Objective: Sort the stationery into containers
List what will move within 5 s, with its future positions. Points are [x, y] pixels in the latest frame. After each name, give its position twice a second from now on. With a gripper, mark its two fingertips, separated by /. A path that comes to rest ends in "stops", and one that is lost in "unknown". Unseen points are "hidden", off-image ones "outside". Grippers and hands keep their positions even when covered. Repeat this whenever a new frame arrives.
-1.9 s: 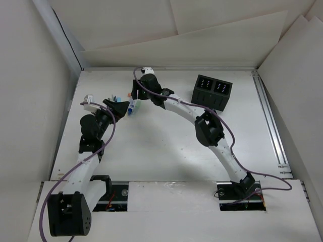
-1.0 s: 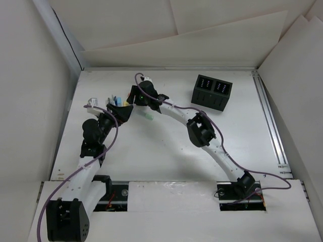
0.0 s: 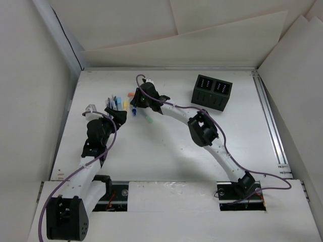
clear bottle with blue cap: [134, 106] [135, 104] [176, 72] [209, 71] hidden hidden hidden hidden hidden hidden hidden
robot's left gripper: [114, 120]/[125, 111] [115, 120]/[126, 112] [123, 119]/[133, 113] [131, 119]/[142, 116] [133, 120]/[143, 117] [130, 120]/[141, 116] [126, 123]/[136, 117] [129, 123]/[141, 116] [135, 121]/[148, 116] [142, 121]/[154, 116] [143, 121]/[152, 117]
robot's right gripper: [132, 104]/[135, 104] [132, 100]/[136, 101] [171, 70]/[174, 71] [214, 63]/[218, 65] [214, 72]/[218, 73] [208, 76]/[212, 77] [207, 77]/[211, 78] [202, 78]/[209, 82] [203, 77]/[203, 77] [187, 93]/[195, 94] [192, 90]/[203, 92]

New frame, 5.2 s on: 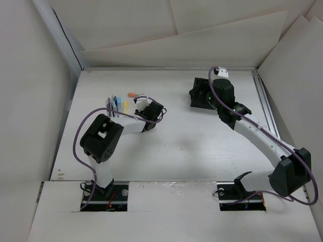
green highlighter: hidden hidden [151, 118] [155, 119] [162, 113] [196, 87] [205, 83] [199, 86] stops
robot's left gripper: [146, 119]/[151, 117] [143, 123]/[147, 121] [150, 127]/[153, 126] [153, 124]/[156, 124] [150, 124]/[160, 125] [148, 119]/[159, 117] [146, 116]/[159, 111] [138, 114]/[149, 106] [139, 104]/[146, 96] [136, 101]/[142, 92] [138, 98]/[142, 93]
robot's right gripper: [190, 91]/[202, 93] [180, 99]/[193, 100] [155, 110]/[165, 109] [153, 113]/[158, 113] [155, 111]/[156, 111] [205, 72]/[207, 73] [209, 71]/[211, 71] [201, 74]/[209, 77] [202, 72]/[215, 77] [196, 74]/[209, 78] [193, 75]/[206, 79]

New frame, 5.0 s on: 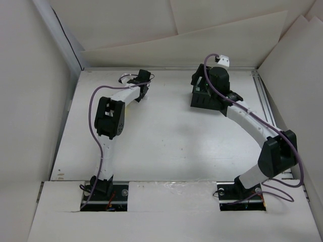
orange highlighter: [139, 96] [142, 104] [146, 111] [149, 119] [151, 122] [152, 124] [154, 127] [166, 113] [177, 99] [190, 85] [208, 77]
robot's left gripper: [138, 98]/[142, 93] [139, 98]/[141, 96] [135, 111]/[138, 109] [146, 120]/[148, 119] [149, 126]/[151, 125] [151, 126]/[153, 125] [152, 126]/[154, 125] [151, 124]/[153, 124] [151, 124]/[153, 123] [139, 119]/[148, 116] [133, 114]/[142, 109]
robot's right gripper: [193, 75]/[206, 79] [201, 70]/[214, 73] [185, 79]/[198, 81] [168, 96]/[180, 96] [155, 111]/[167, 111] [151, 118]/[163, 118] [149, 118]/[157, 119] [150, 119]/[154, 120] [152, 117]/[155, 117] [190, 74]/[193, 75] [212, 66]/[216, 67]

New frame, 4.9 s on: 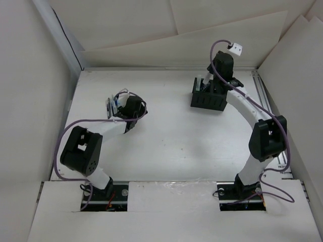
orange highlighter: [208, 77] hidden hidden hidden hidden hidden hidden [207, 90] stops
yellow highlighter: hidden hidden hidden hidden hidden hidden [144, 104] [155, 106] [158, 109] [162, 106] [205, 87]
robot's left gripper: [134, 115]/[143, 109] [124, 116]/[133, 110] [119, 119]/[127, 113] [119, 118]/[126, 113] [122, 115]/[125, 113] [129, 116]/[132, 114] [141, 113]/[144, 112] [149, 116]/[152, 116] [153, 117]/[155, 117] [153, 118]/[160, 119] [152, 118]/[160, 119]
robot's right gripper: [213, 61]/[217, 63] [210, 70]/[214, 71] [209, 73]/[213, 75] [203, 74]/[215, 79] [205, 67]/[219, 73] [182, 73]/[199, 77] [177, 89]/[177, 89] [159, 103]/[170, 103] [154, 106]/[159, 106] [160, 100]/[162, 100] [211, 66]/[214, 67]

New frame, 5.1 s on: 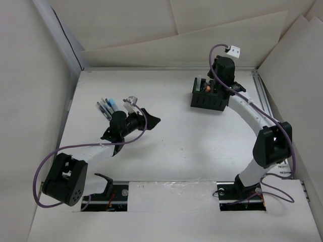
robot's left gripper: [152, 118]/[160, 119] [150, 118]/[159, 119] [137, 117]/[147, 114] [123, 110]/[130, 104] [113, 108]/[117, 102] [115, 109]/[119, 105] [115, 110]/[119, 106] [116, 109]/[119, 106] [124, 108]/[125, 106] [144, 112]/[147, 110] [161, 117]/[164, 117]
robot's right gripper: [213, 66]/[215, 67] [205, 76]/[208, 77] [199, 82]/[211, 85] [208, 74]/[212, 75] [205, 87]/[205, 87] [206, 88]/[206, 88] [206, 87]/[206, 87] [206, 87]/[206, 87] [199, 88]/[206, 89] [183, 93]/[194, 93] [176, 99]/[188, 100]

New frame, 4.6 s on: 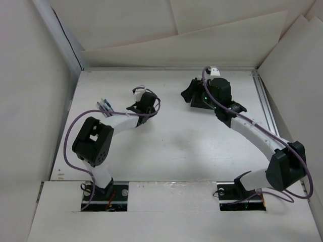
blue highlighter: hidden hidden hidden [177, 105] [194, 89] [206, 78] hidden hidden [202, 82] stops
robot's left gripper: [149, 112]/[153, 111] [162, 117]/[165, 116] [167, 117]/[170, 117] [168, 117]/[171, 117] [163, 114]/[172, 115] [158, 114]/[167, 114] [152, 115]/[162, 113] [141, 111]/[150, 107] [116, 110]/[121, 105] [114, 105]/[117, 103] [114, 112]/[116, 110]
robot's right gripper: [181, 93]/[193, 93] [174, 100]/[186, 101] [165, 107]/[174, 107] [167, 106]/[169, 106] [184, 89]/[186, 89] [211, 63]/[213, 64] [202, 76]/[205, 77] [199, 75]/[213, 80] [201, 89]/[201, 89] [200, 91]/[200, 91] [200, 91]/[200, 91]

